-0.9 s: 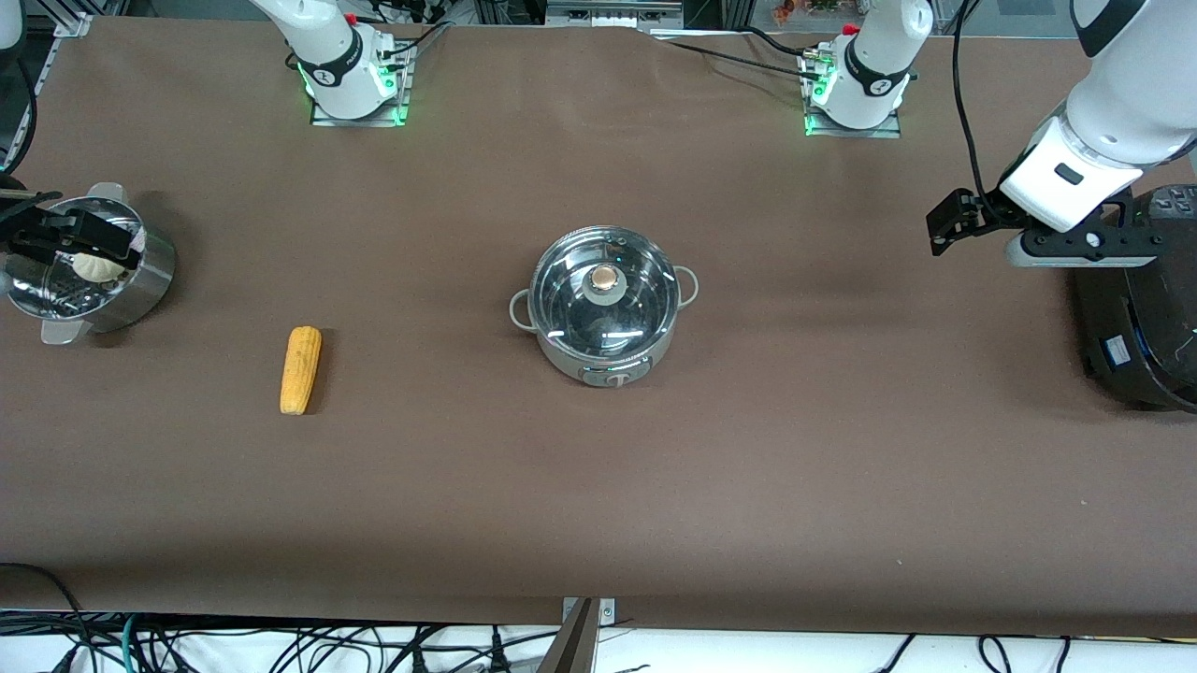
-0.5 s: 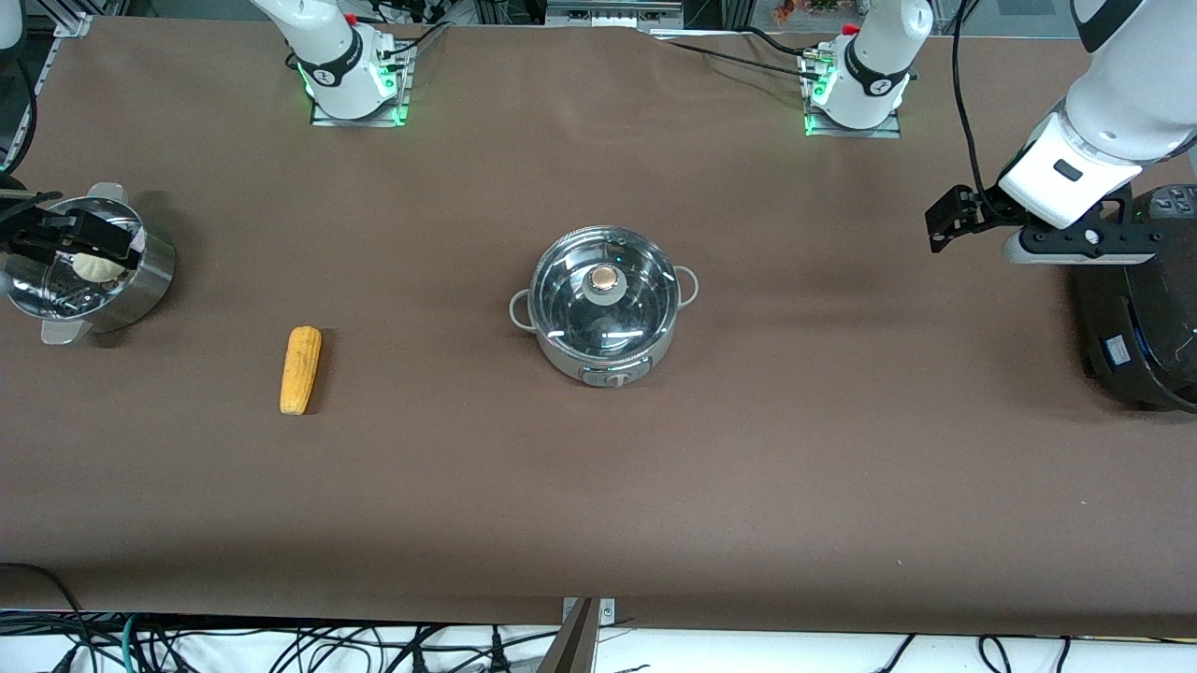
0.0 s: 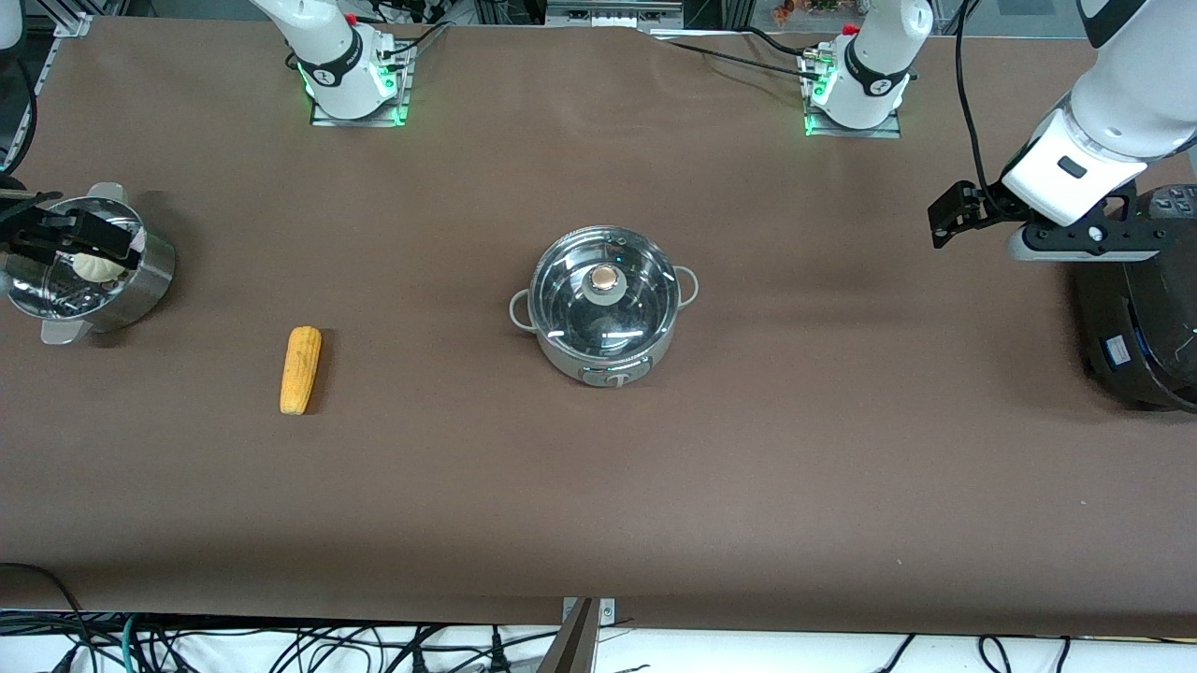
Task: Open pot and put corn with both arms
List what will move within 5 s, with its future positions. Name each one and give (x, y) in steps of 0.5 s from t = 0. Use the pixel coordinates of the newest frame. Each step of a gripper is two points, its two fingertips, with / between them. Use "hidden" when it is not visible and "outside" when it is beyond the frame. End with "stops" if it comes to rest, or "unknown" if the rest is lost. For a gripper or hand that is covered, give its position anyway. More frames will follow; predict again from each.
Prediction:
yellow corn cob: (299, 370) (299, 370) (299, 370) (299, 370) (299, 370) (299, 370) (299, 370) (299, 370) (299, 370) (307, 363) (399, 305)
glass pot lid with knob: (602, 292) (602, 292) (602, 292) (602, 292) (602, 292) (602, 292) (602, 292) (645, 295) (765, 291) (888, 325) (889, 359)
robot's left gripper: (938, 241)/(1014, 241) (931, 240)/(1007, 241) (837, 226)/(906, 234) (632, 269)/(695, 276) (593, 275)/(649, 284) (578, 272)/(633, 284) (588, 281)/(619, 288) (590, 280)/(619, 286) (745, 275)/(782, 277) (943, 321)/(978, 331) (867, 354)/(894, 364)
robot's right gripper: (55, 258)/(132, 262) (54, 258)/(131, 262) (70, 268)/(146, 271) (172, 336)/(234, 337) (239, 362)/(291, 362) (261, 366)/(310, 367) (263, 368)/(312, 369) (267, 371)/(316, 372) (279, 371)/(313, 371) (291, 370)/(313, 370) (361, 308)/(380, 310)

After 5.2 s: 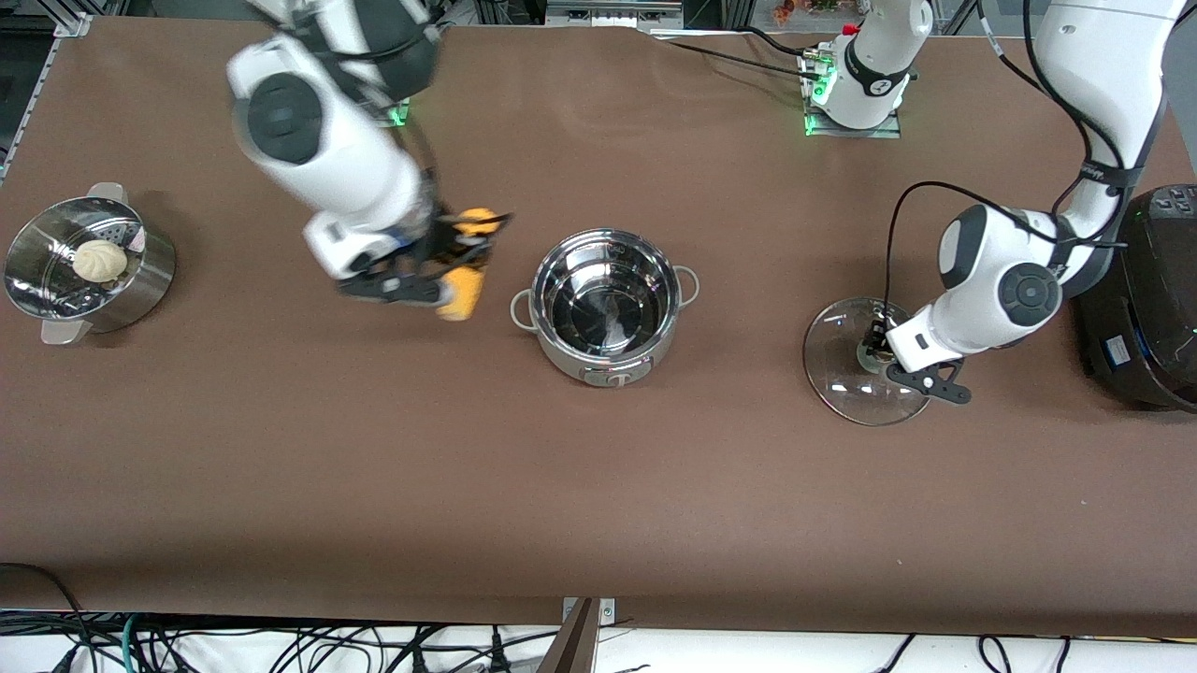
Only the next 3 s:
yellow corn cob: (466, 264) (582, 277) (606, 302) (604, 310) stops
robot's left gripper: (871, 351)/(902, 362) (929, 284)/(995, 301) (996, 270)/(1074, 272) (994, 266)/(1074, 267) (986, 242)/(1065, 242) stops
robot's right gripper: (452, 266)/(472, 268) (580, 278)/(598, 278) (593, 294)/(609, 294) (579, 296)/(622, 296) (455, 290)/(517, 302) (180, 321)/(248, 339) (53, 237)/(121, 260)

